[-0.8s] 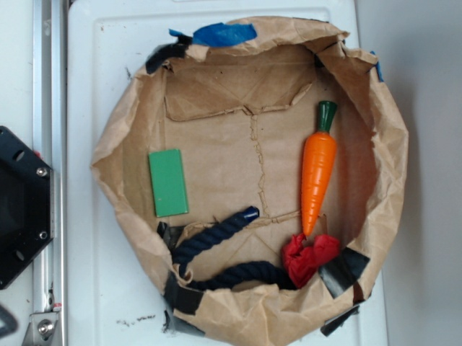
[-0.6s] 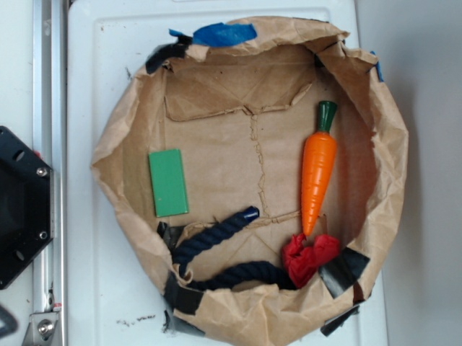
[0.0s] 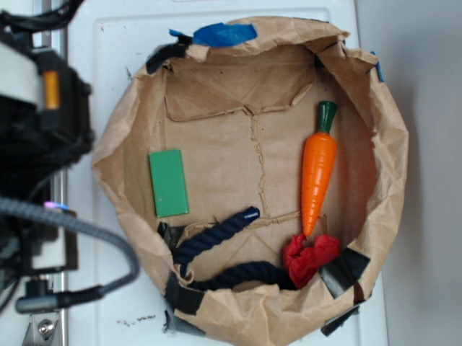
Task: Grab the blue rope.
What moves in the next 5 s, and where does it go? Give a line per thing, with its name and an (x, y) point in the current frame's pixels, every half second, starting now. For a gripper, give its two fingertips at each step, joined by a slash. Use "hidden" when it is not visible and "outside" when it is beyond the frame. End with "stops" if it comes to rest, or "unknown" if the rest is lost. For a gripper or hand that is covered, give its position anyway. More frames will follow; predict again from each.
robot's right gripper: (62, 124)/(67, 239) (63, 125)/(67, 240) (161, 122)/(174, 225) (235, 142)/(264, 225) (237, 159)/(265, 235) (237, 159)/(265, 236) (233, 171)/(258, 247) (221, 198)/(241, 266) (206, 194)/(225, 261) (202, 197)/(222, 264) (211, 209)/(234, 274)

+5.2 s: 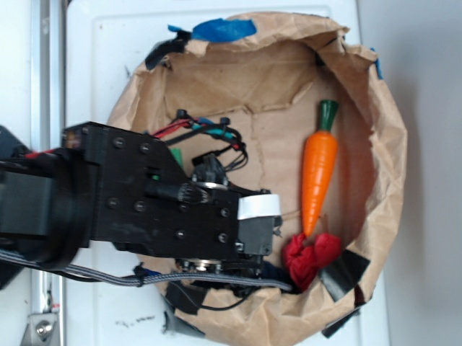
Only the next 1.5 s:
robot's right gripper: (219, 214)/(240, 277) (232, 222)/(247, 269) (237, 228)/(246, 255) (240, 227)/(249, 252)

